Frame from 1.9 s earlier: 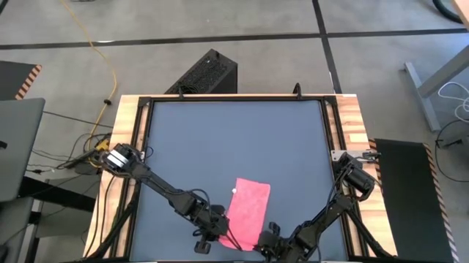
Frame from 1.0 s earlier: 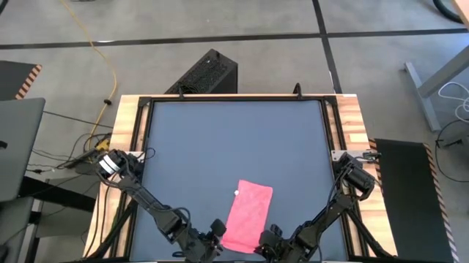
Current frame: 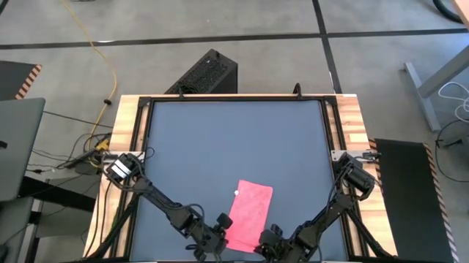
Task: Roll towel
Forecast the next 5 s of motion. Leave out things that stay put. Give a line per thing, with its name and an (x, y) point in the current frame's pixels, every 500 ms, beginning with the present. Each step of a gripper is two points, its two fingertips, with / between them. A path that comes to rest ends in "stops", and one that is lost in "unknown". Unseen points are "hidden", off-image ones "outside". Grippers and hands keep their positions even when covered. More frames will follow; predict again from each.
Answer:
pink towel: (248, 216) (253, 218) (254, 217) (256, 213) (257, 212) (258, 211) stops
robot's left gripper: (229, 243)/(226, 246) (229, 243)/(229, 243) (232, 239)/(232, 239) (229, 229)/(229, 229) (230, 227)/(230, 227) (231, 226)/(231, 226) (230, 227)/(230, 227) (231, 228)/(231, 228) (231, 224)/(231, 227) (223, 223)/(222, 226) (223, 210)/(222, 214)
robot's right gripper: (254, 252)/(255, 251) (258, 257)/(258, 256) (259, 256)/(260, 255) (260, 252)/(261, 251) (263, 251)/(265, 248) (255, 253)/(255, 248) (254, 253)/(254, 243) (256, 243)/(257, 237) (258, 240)/(259, 240) stops

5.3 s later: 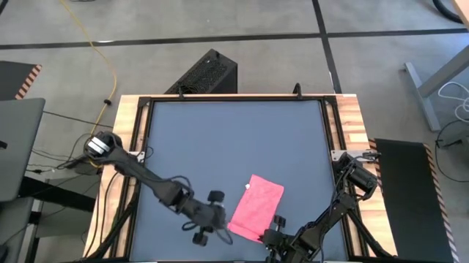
robot's left gripper: (226, 223)/(225, 227) (237, 243)/(232, 250) (238, 241)/(232, 251) (237, 233)/(232, 242) (238, 230)/(234, 240) (237, 228)/(234, 236) (236, 228)/(236, 228) stops
robot's right gripper: (260, 241)/(260, 240) (259, 241)/(259, 241) (259, 242)/(259, 241) (259, 243)/(259, 242) (259, 243)/(259, 242) (259, 243)/(259, 242) (259, 244)/(259, 243) (258, 244)/(259, 242) (262, 243)/(263, 237) (258, 253)/(258, 246) (256, 255)/(255, 248)

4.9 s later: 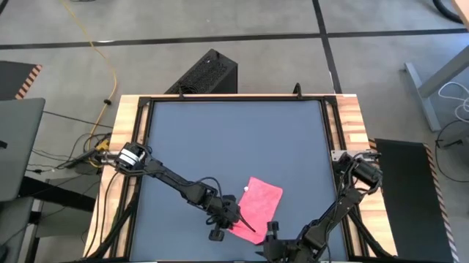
robot's left gripper: (233, 228)/(233, 228) (233, 228)/(233, 228) (233, 228)/(233, 228) (233, 229)/(233, 229) (232, 230)/(231, 231) (231, 230)/(228, 234) (238, 238)/(235, 243) (243, 234)/(239, 243) (243, 228)/(240, 237) (240, 232)/(238, 238) (240, 228)/(240, 228)
robot's right gripper: (257, 254)/(256, 247) (256, 258)/(254, 251) (257, 262)/(253, 250) (256, 250)/(255, 240) (258, 241)/(258, 239) (259, 248)/(259, 247) (263, 245)/(263, 244) (262, 245)/(262, 244) (262, 246)/(262, 245) (262, 245)/(262, 244) (265, 244)/(266, 243)

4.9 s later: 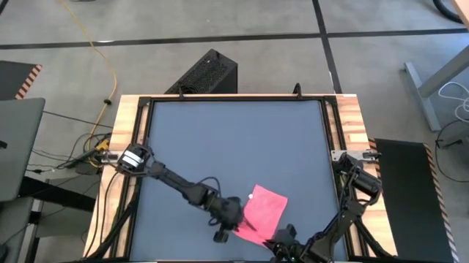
robot's left gripper: (239, 232)/(239, 232) (240, 223)/(240, 227) (248, 232)/(245, 237) (255, 226)/(253, 232) (250, 226)/(250, 227) (247, 228)/(247, 228) (245, 229)/(245, 229) (245, 229)/(245, 229) (245, 229)/(245, 230) (239, 230)/(237, 235) (239, 227)/(237, 233)
robot's right gripper: (264, 244)/(264, 243) (271, 241)/(272, 240) (274, 237)/(275, 236) (274, 237)/(275, 237) (274, 236)/(277, 233) (271, 248)/(272, 242) (269, 248)/(269, 241) (270, 243)/(271, 236) (269, 241)/(269, 234) (270, 240)/(270, 239) (270, 246)/(271, 245)

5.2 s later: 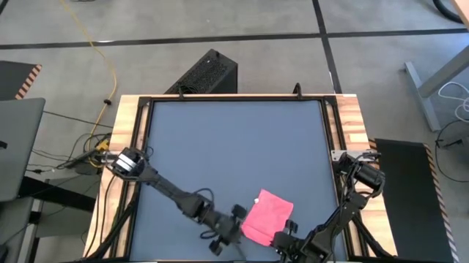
robot's left gripper: (245, 237)/(242, 242) (247, 235)/(243, 239) (248, 228)/(243, 234) (246, 228)/(245, 228) (238, 234)/(238, 234) (237, 228)/(237, 229) (232, 221)/(232, 223) (234, 241)/(233, 243) (248, 236)/(247, 238) (253, 227)/(253, 228) (249, 238)/(248, 239)

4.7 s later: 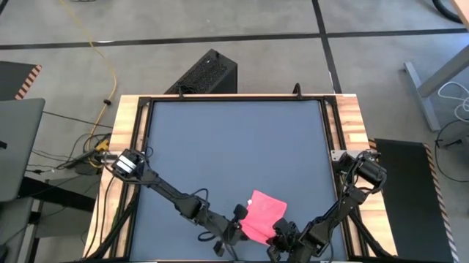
robot's left gripper: (251, 238)/(251, 238) (248, 235)/(248, 235) (248, 238)/(247, 239) (249, 237)/(249, 237) (251, 234)/(251, 234) (250, 226)/(250, 226) (246, 224)/(246, 224) (243, 223)/(243, 223) (236, 228)/(236, 228) stops
robot's right gripper: (268, 238)/(268, 238) (267, 238)/(267, 238) (267, 238)/(267, 238) (267, 239)/(267, 238) (266, 239)/(267, 238) (267, 239)/(267, 238) (265, 238)/(267, 235) (264, 231)/(266, 228) (264, 242)/(265, 236) (262, 245)/(261, 237) (261, 241)/(259, 229)

